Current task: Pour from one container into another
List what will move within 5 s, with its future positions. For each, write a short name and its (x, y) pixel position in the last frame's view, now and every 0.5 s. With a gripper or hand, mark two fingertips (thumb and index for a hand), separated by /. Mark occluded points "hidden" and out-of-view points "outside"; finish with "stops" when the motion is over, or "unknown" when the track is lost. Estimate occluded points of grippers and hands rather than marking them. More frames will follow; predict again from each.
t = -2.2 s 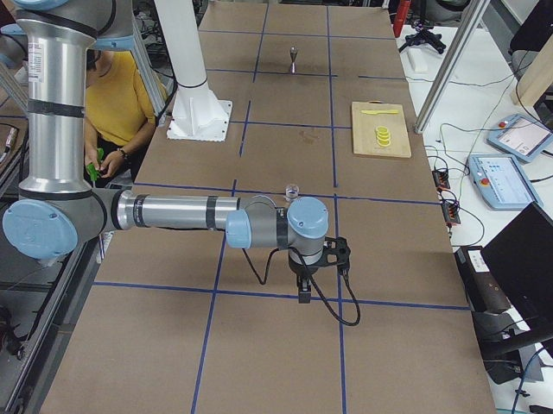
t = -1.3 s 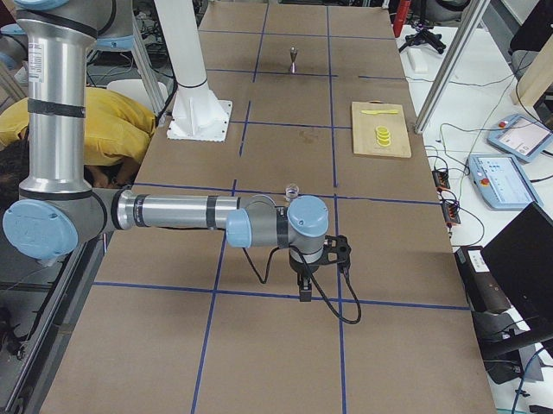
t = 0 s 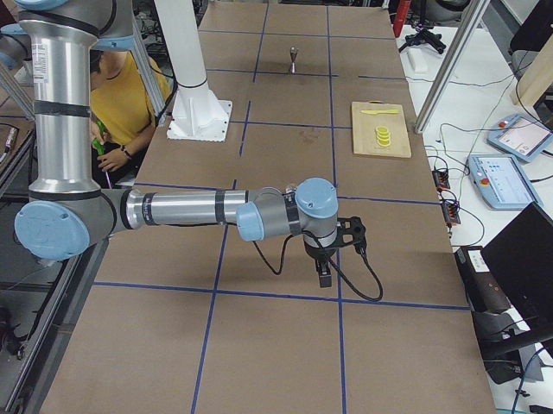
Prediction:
hand on the right: (99, 158)/(99, 166) (104, 159)/(104, 168) (108, 160)/(108, 169) (109, 147)/(109, 155) (98, 69)/(93, 70) (103, 69)/(97, 70) (111, 70)/(105, 69) (115, 65)/(108, 64) (116, 58)/(107, 59) stops
robot's left gripper: outside outside outside (318, 8)/(314, 13) (311, 21)/(310, 28) (305, 33)/(304, 43) (300, 43)/(299, 53) (297, 47)/(295, 56) (296, 52)/(294, 61) (296, 55)/(294, 64) (295, 58)/(293, 66)

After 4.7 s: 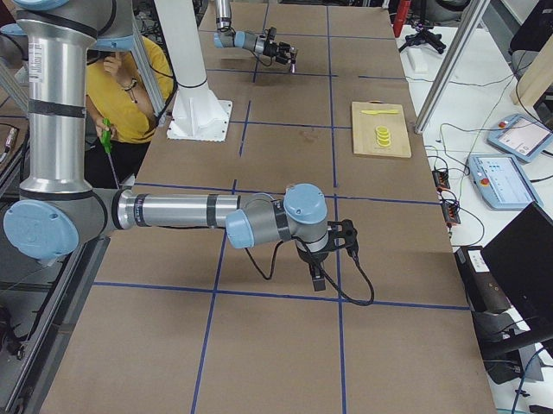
hand on the right: (116, 55)/(106, 58) (117, 56)/(108, 59) (113, 74)/(106, 79) (108, 95)/(104, 102) (103, 117)/(102, 125) (101, 121)/(101, 129) (100, 124)/(99, 132) (99, 127)/(98, 135) (100, 133)/(98, 143) (102, 139)/(98, 150) (104, 143)/(98, 155)

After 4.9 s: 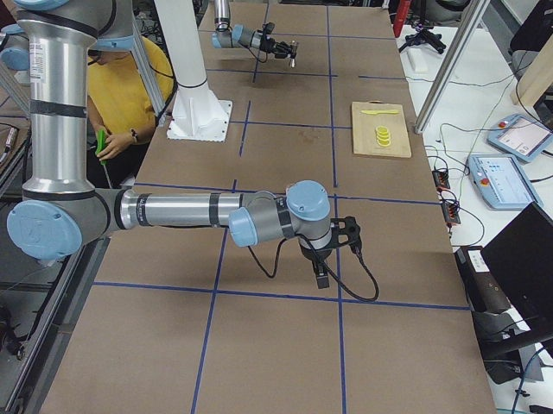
steel jigger: (293, 54) (299, 57) (304, 59) (309, 62) (309, 66) (309, 70) stops
green-handled reacher tool: (104, 160) (106, 160) (109, 159) (112, 159) (112, 160) (113, 161) (114, 161) (115, 159) (117, 157) (113, 159) (109, 161)
hand on the left: (106, 135)/(100, 142) (106, 137)/(100, 144) (105, 138)/(99, 145) (105, 139)/(99, 146) (107, 138)/(101, 144) (109, 136)/(104, 143) (111, 136)/(106, 142) (113, 138)/(109, 145) (115, 140)/(111, 148) (108, 140)/(106, 149) (102, 140)/(100, 151)
hand on the right: (104, 143)/(98, 155) (106, 143)/(101, 155) (108, 143)/(104, 155) (110, 142)/(106, 154) (109, 136)/(105, 147) (107, 130)/(104, 141) (106, 126)/(104, 135) outside outside outside (105, 164)/(106, 171)
robot's left gripper: (295, 58)/(294, 60) (294, 57)/(293, 59) (304, 60)/(301, 62) (312, 69)/(308, 71) (311, 84)/(306, 85) (309, 83)/(305, 84) stops
robot's right gripper: (318, 254)/(323, 283) (319, 252)/(325, 281) (319, 252)/(325, 281) (319, 252)/(325, 281) (323, 244)/(329, 274) (323, 205)/(326, 233) (309, 160)/(309, 184) (301, 145)/(297, 166) (297, 147)/(292, 165) (300, 164)/(296, 181) (298, 174)/(295, 192)

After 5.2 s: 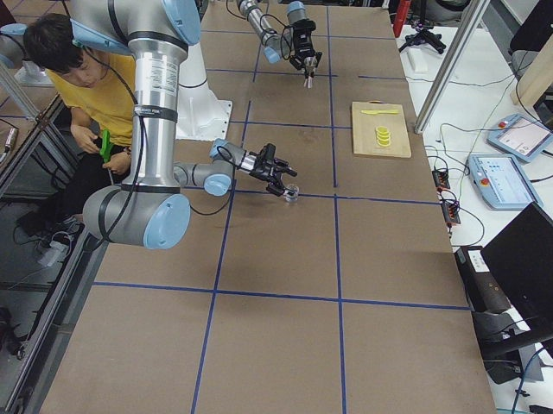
small clear glass cup: (292, 192) (292, 192) (292, 192) (292, 192) (292, 192) (295, 187) (297, 182) (303, 168) (310, 150) (317, 133) (320, 112)
hand on the left: (99, 141)/(98, 151) (111, 94)/(107, 95) (118, 69)/(112, 65) (112, 102)/(108, 105) (106, 135)/(105, 144) (107, 134)/(103, 143) (108, 132)/(102, 140) stops
robot's right gripper: (297, 177)/(294, 194) (295, 183)/(293, 201) (294, 187)/(292, 204) (294, 187)/(293, 203) (296, 189)/(295, 200) (297, 188)/(297, 197) (300, 182)/(300, 191) (306, 167)/(306, 176) (309, 158)/(311, 166) (319, 132)/(323, 138) (324, 98)/(329, 103)

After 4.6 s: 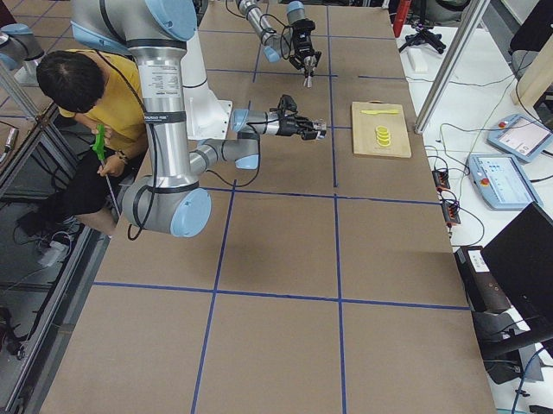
small clear glass cup: (319, 129) (321, 108) (323, 87) (323, 74) (321, 72) (319, 71) (318, 70) (317, 68) (316, 67) stops
hand on the left: (109, 129)/(102, 136) (108, 130)/(101, 137) (108, 131)/(101, 138) (105, 133)/(99, 139) (101, 136)/(95, 143) (102, 138)/(95, 145) (102, 140)/(95, 148) (103, 141)/(95, 150) (104, 142)/(95, 151) (103, 136)/(95, 145) (103, 134)/(94, 142)
robot's right gripper: (321, 127)/(325, 133) (324, 93)/(329, 98) (325, 76)/(330, 79) (324, 75)/(329, 77) (322, 73)/(327, 75) (320, 72)/(326, 73) (317, 71)/(323, 72) (316, 71)/(322, 71) (315, 69)/(321, 69) (315, 68)/(322, 67) (317, 66)/(323, 64)

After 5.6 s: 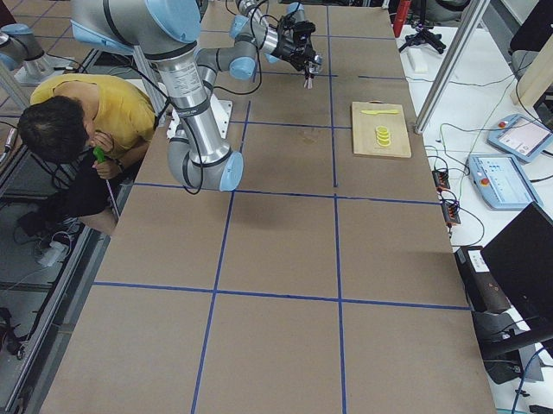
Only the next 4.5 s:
small clear glass cup: (315, 63) (316, 62) (316, 61) (316, 61) (316, 60) (316, 60) (315, 59) (314, 57) (314, 55) (313, 51)
robot's right gripper: (316, 67)/(322, 64) (316, 67)/(322, 63) (316, 66)/(322, 61) (316, 66)/(322, 60) (316, 65)/(323, 59) (316, 65)/(322, 58) (315, 65)/(322, 57) (315, 65)/(321, 57) (315, 62)/(321, 55) (313, 55)/(319, 50)

